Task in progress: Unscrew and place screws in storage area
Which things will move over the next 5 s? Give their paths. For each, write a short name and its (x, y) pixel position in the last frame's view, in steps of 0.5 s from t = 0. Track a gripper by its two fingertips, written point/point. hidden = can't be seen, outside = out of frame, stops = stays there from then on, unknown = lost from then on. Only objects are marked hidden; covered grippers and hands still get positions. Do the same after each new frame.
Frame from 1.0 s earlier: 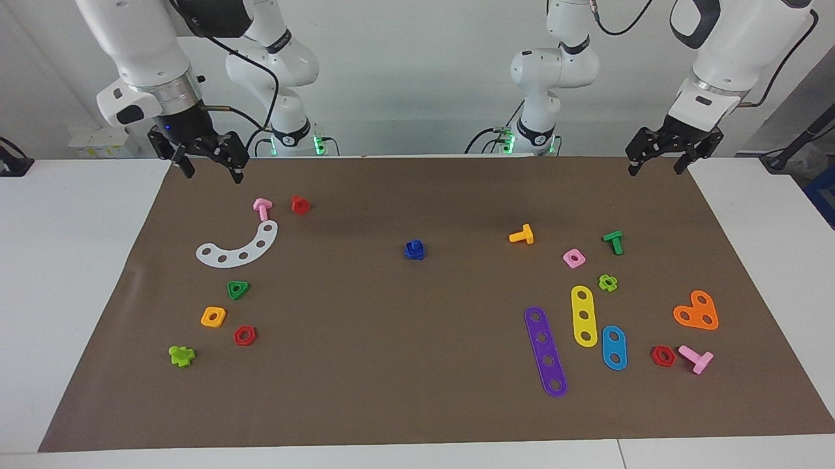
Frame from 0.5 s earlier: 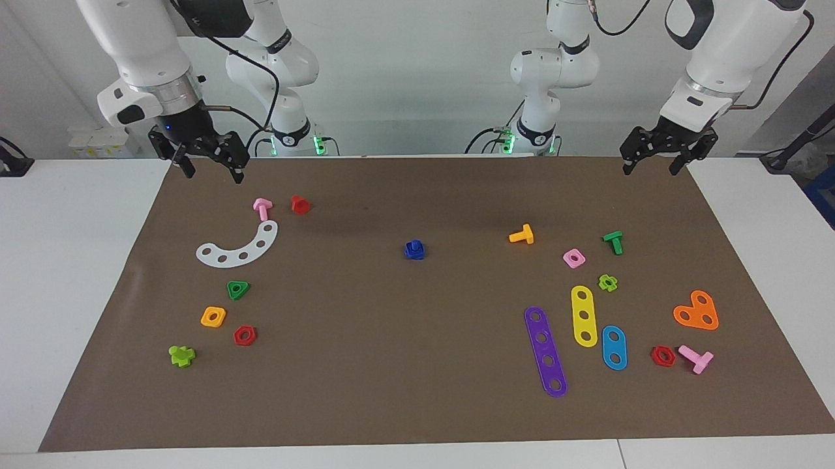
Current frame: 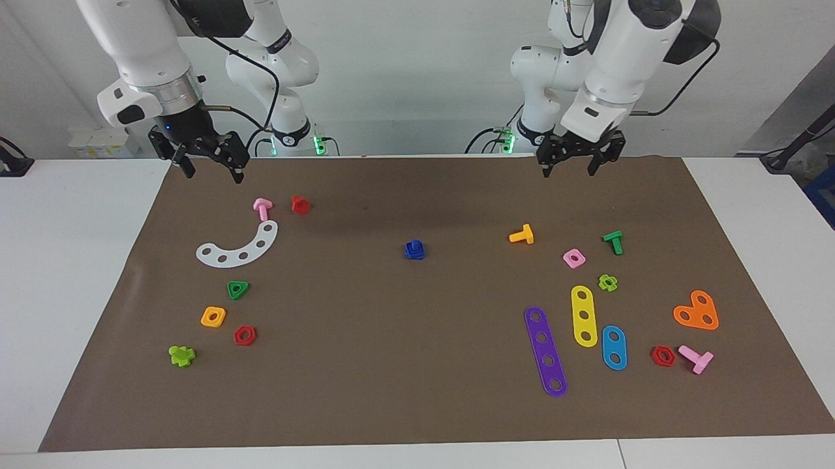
blue square nut: (414, 249) (414, 249) (414, 249) (414, 248) (416, 247) (417, 246) (441, 249) (482, 257) (526, 267) (538, 271) (538, 270)
robot's left gripper: (549, 174)/(590, 172) (455, 222)/(491, 213) (410, 255)/(440, 245) (403, 256)/(429, 249) (408, 255)/(425, 250) (409, 255)/(425, 250) (414, 253)/(430, 247) (465, 258)/(483, 252) (525, 274)/(543, 274) (532, 271)/(550, 272) (534, 265)/(569, 268)
robot's right gripper: (193, 174)/(238, 180) (193, 174)/(238, 180) (193, 174)/(238, 180) (193, 174)/(238, 180) (193, 174)/(238, 180) (192, 174)/(238, 180) (193, 174)/(238, 180) (210, 183)/(255, 186) (285, 209)/(327, 211) (366, 239)/(402, 240) (395, 252)/(426, 252)

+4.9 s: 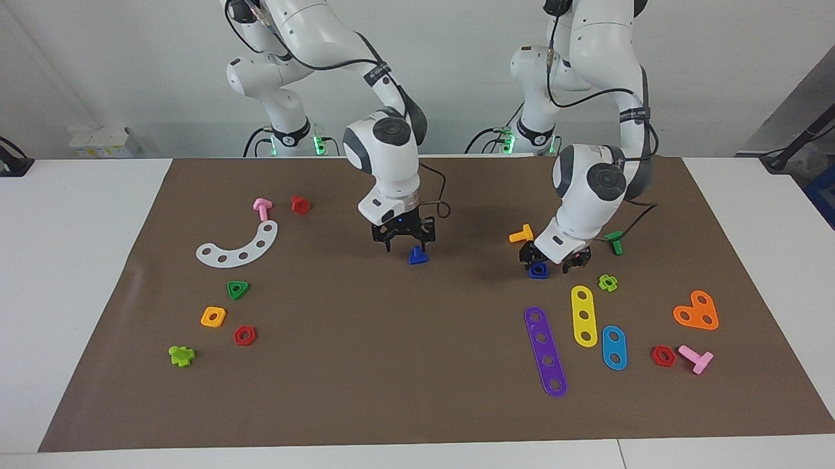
blue triangular-head screw: (417, 255) (417, 255) (417, 255) (415, 256) (405, 261) (356, 273) (305, 284) (280, 289) stops
robot's left gripper: (529, 267)/(563, 270) (585, 246)/(623, 248) (645, 223)/(681, 226) (647, 195)/(686, 197) (636, 176)/(679, 178) (634, 169)/(677, 171) (633, 168)/(677, 170) (633, 168)/(677, 170) (633, 167)/(676, 170) (633, 167)/(676, 170) (637, 160)/(681, 163)
robot's right gripper: (390, 250)/(422, 250) (401, 255)/(427, 256) (404, 257)/(426, 257) (411, 258)/(420, 258) (407, 260)/(414, 261) (342, 276)/(350, 277) (271, 291)/(279, 293) (271, 290)/(278, 291) (255, 283)/(284, 290) (227, 237)/(266, 245) (187, 191)/(230, 201)

